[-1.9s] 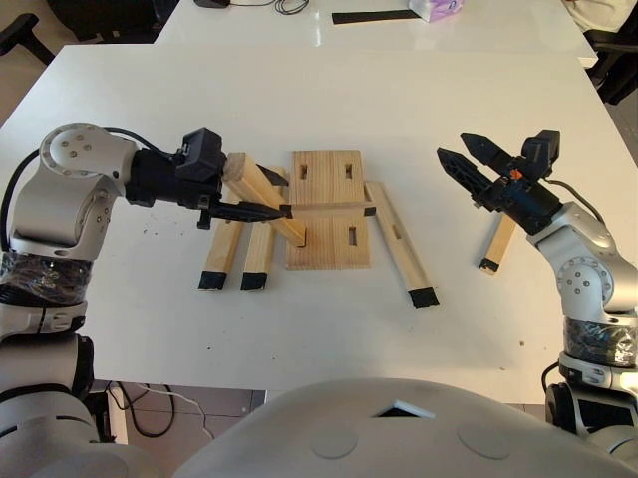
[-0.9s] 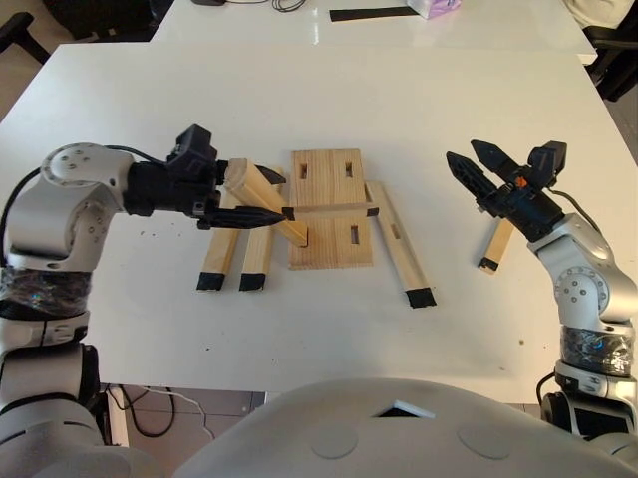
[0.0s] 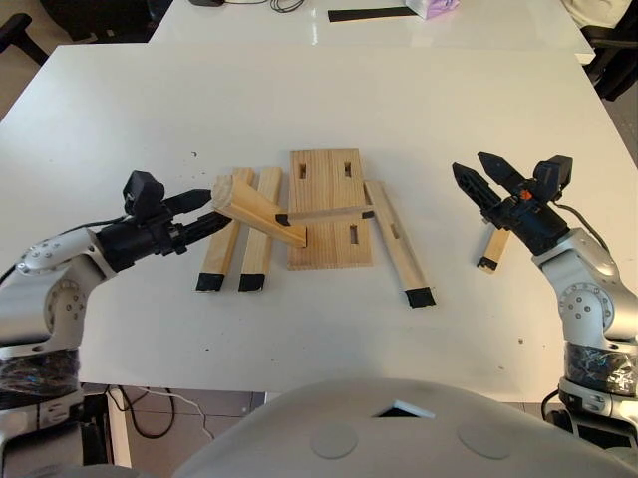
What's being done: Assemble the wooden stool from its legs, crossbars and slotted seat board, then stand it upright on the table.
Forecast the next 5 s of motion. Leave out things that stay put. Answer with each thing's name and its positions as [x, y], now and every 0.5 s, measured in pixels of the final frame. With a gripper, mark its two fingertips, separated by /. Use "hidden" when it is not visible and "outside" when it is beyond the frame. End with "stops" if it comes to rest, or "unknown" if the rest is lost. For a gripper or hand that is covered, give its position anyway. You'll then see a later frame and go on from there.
wooden stool leg: [226, 229] [226, 229] [226, 229] [224, 228] [215, 211] [153, 46] [209, 11] [298, 17] [360, 25] [377, 31] [378, 33]
left gripper: [234, 217]/[212, 194] [236, 219]/[211, 207] [240, 227]/[213, 218] [239, 240]/[209, 234] [227, 225]/[199, 224] outside outside [350, 40]/[311, 0] [361, 69]/[322, 24] [364, 96]/[327, 47] [359, 102]/[324, 53]
right gripper: [453, 163]/[477, 152] [461, 160]/[487, 151] [459, 166]/[486, 160] [457, 176]/[483, 172] [469, 150]/[498, 148] [457, 28]/[487, 28] outside outside [439, 0]/[459, 0] [445, 0]/[465, 0] [439, 0]/[459, 0]

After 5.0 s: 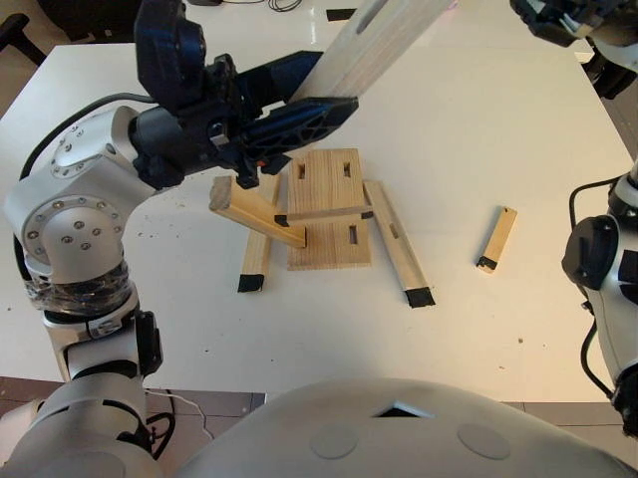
wooden stool leg: [378, 33] [467, 67] [430, 149] [412, 187] [412, 191] [405, 190] [395, 188] [393, 191] [391, 192] [387, 192] [382, 191]
left gripper: [359, 102]/[324, 53] [246, 7]/[211, 0] [159, 2]/[130, 0] [134, 0]/[107, 0] [154, 0]/[127, 6] [177, 24]/[150, 34] [195, 54]/[167, 64] [208, 67]/[178, 77] [213, 73]/[182, 84] [217, 75]/[186, 85] [224, 75]/[191, 83]
right gripper: [439, 0]/[459, 0] [457, 62]/[468, 27] [420, 152]/[426, 119] [402, 193]/[405, 162] [405, 200]/[404, 169] [396, 201]/[392, 171] [382, 200]/[379, 171] [379, 205]/[377, 175] [377, 207]/[375, 176] [373, 207]/[371, 176] [367, 207]/[366, 176]

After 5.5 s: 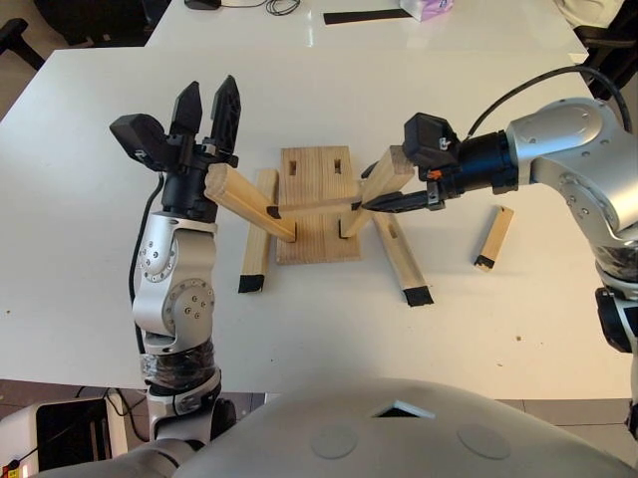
slotted wooden seat board: [318, 204] [317, 204] [319, 204] [321, 204] [321, 205] [320, 205] [320, 205] [321, 205] [328, 206] [334, 206] [337, 206]
wooden stool leg: [250, 202] [247, 200] [247, 193] [247, 186] [247, 190] [248, 194] [249, 195] [249, 197] [262, 202] [269, 203] [270, 199]
wooden crossbar: [314, 208] [312, 207] [312, 205] [313, 202] [312, 204] [313, 205] [313, 206] [314, 207] [326, 208] [332, 208] [332, 209]
wooden stool leg: [377, 190] [375, 191] [375, 191] [376, 190] [376, 191] [376, 192] [377, 192] [377, 194] [391, 191] stops
wooden stool leg: [260, 230] [260, 230] [254, 229] [248, 228] stops
left gripper: [231, 75]/[196, 81] [242, 89]/[210, 96] [198, 57]/[164, 70] [154, 25]/[117, 45] [164, 33]/[127, 53] [181, 109]/[146, 122] [198, 163]/[173, 169] [228, 183]/[218, 183] [217, 188]/[211, 187] [213, 188]/[207, 188] [231, 164]/[225, 164]
right gripper: [362, 206]/[361, 176] [358, 206]/[359, 176] [358, 205]/[360, 175] [358, 204]/[361, 175] [360, 207]/[362, 177] [388, 226]/[393, 183] [413, 215]/[424, 182] [426, 178]/[442, 174] [443, 163]/[449, 161] [449, 168]/[454, 165] [431, 166]/[435, 164]

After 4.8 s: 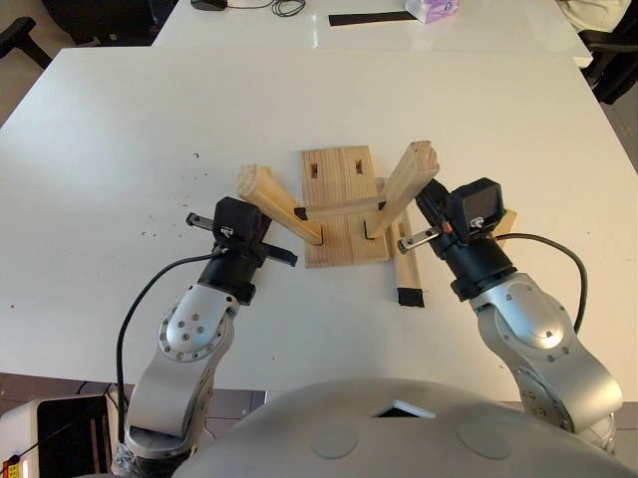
slotted wooden seat board: [342, 205] [335, 206] [335, 206] [336, 206] [338, 207] [336, 205] [334, 203] [334, 203] [329, 203] [319, 202] [319, 202]
wooden stool leg: [279, 204] [266, 196] [266, 196] [267, 197] [268, 199] [266, 195] [267, 194] [266, 194] [251, 185] [227, 173] [223, 170]
wooden crossbar: [340, 208] [328, 209] [328, 209] [328, 209] [328, 210] [328, 208] [329, 206] [328, 206] [314, 205] [284, 200] [279, 199]
wooden stool leg: [403, 188] [391, 197] [391, 197] [390, 198] [389, 200] [391, 197] [392, 193] [391, 193] [374, 197] [335, 202] [325, 203]
left gripper: [265, 193]/[259, 191] [192, 90]/[185, 90] [204, 0]/[195, 0] [270, 24]/[264, 23] [263, 72]/[259, 70] [198, 0]/[189, 0] [145, 0]/[135, 0] [221, 247]/[219, 244] [294, 234]/[292, 231] [295, 222]/[293, 219] [307, 232]/[305, 229]
right gripper: [415, 177]/[420, 174] [435, 96]/[440, 95] [400, 19]/[405, 17] [352, 66]/[355, 61] [349, 100]/[352, 95] [404, 8]/[409, 4] [488, 0]/[495, 0] [423, 158]/[425, 155] [377, 212]/[378, 209] [361, 186]/[362, 183] [360, 164]/[361, 161]

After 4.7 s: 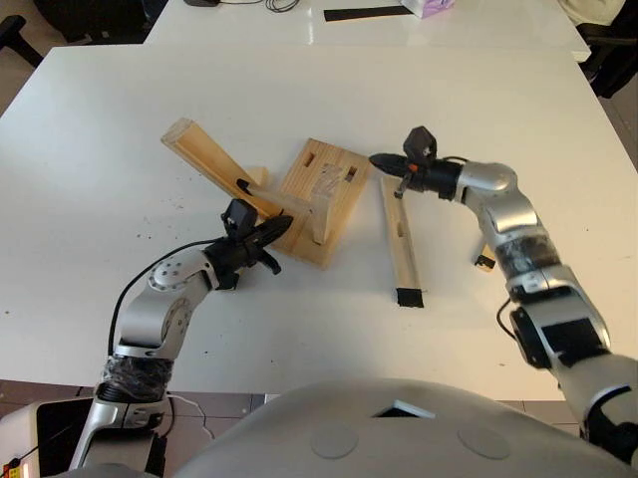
slotted wooden seat board: [318, 202] [319, 202] [324, 204] [329, 206] [326, 206] [323, 206] [326, 209] [330, 212] [324, 209] [319, 205] [315, 202]
wooden stool leg: [221, 169] [223, 171] [229, 160] [235, 147] [246, 127] [256, 113] [256, 119] [255, 124] [268, 112] [280, 100] [295, 88]
wooden crossbar: [278, 199] [279, 199] [279, 194] [276, 188] [266, 174] [259, 162] [261, 167] [264, 172] [263, 156] [263, 139] [265, 123]
wooden stool leg: [324, 203] [326, 203] [318, 207] [305, 212] [266, 199] [236, 186] [242, 193] [248, 200] [237, 177] [226, 153] [220, 131]
wooden stool leg: [242, 228] [241, 228] [241, 227] [240, 226] [239, 226] [237, 226] [238, 226] [238, 226] [230, 223] [222, 220] [215, 218]
wooden stool leg: [403, 243] [403, 243] [402, 244] [402, 244] [409, 251] [417, 257] stops
left gripper: [294, 219]/[292, 216] [315, 240]/[313, 237] [306, 231]/[304, 228] [297, 224]/[295, 221] [278, 197]/[275, 194] [263, 181]/[260, 178] [275, 227]/[272, 224] [287, 273]/[285, 270] [292, 260]/[290, 257] [296, 247]/[294, 244] [299, 236]/[298, 233]
right gripper: [369, 159]/[370, 156] [354, 167]/[355, 164] [360, 181]/[361, 178] [366, 197]/[367, 194] [373, 214]/[374, 211] [378, 220]/[379, 217] [382, 196]/[383, 193] [385, 172]/[386, 169] [378, 178]/[379, 175] [371, 184]/[372, 181] [366, 190]/[367, 187]

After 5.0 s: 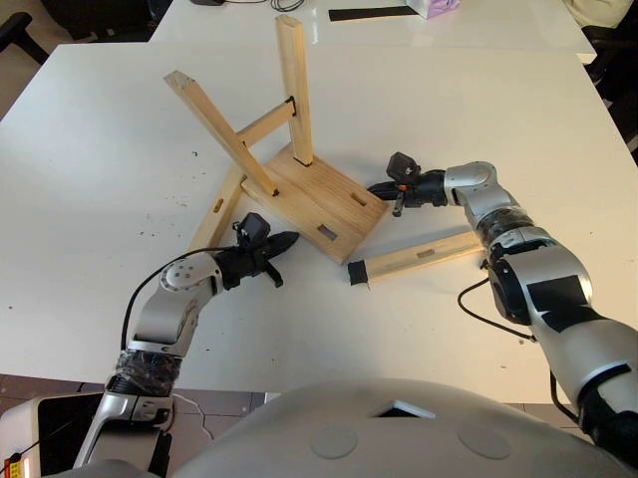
slotted wooden seat board: [315, 202] [321, 204] [325, 212] [327, 218] [330, 220] stops
wooden stool leg: [295, 88] [324, 89] [363, 104] [373, 112] [362, 108] stops
wooden crossbar: [265, 123] [284, 117] [315, 120] [323, 126] [314, 127] stops
wooden stool leg: [220, 131] [237, 117] [268, 108] [274, 110] [264, 117] stops
wooden stool leg: [419, 257] [419, 257] [418, 271] [418, 280] [418, 280] [418, 280] [416, 277] [420, 274] [425, 273] stops
left gripper: [299, 236]/[298, 233] [293, 230]/[292, 227] [288, 227]/[286, 224] [286, 231]/[284, 228] [276, 238]/[274, 235] [272, 226]/[270, 223] [274, 225]/[272, 222] [273, 230]/[271, 227] [273, 224]/[271, 221] [305, 213]/[303, 210] [291, 224]/[289, 221]
right gripper: [366, 190]/[367, 187] [369, 205]/[370, 202] [368, 233]/[369, 230] [367, 241]/[368, 238] [408, 236]/[409, 233] [447, 268]/[448, 265] [449, 281]/[450, 278] [441, 242]/[442, 239] [426, 232]/[427, 229] [398, 259]/[399, 256] [362, 237]/[363, 234]

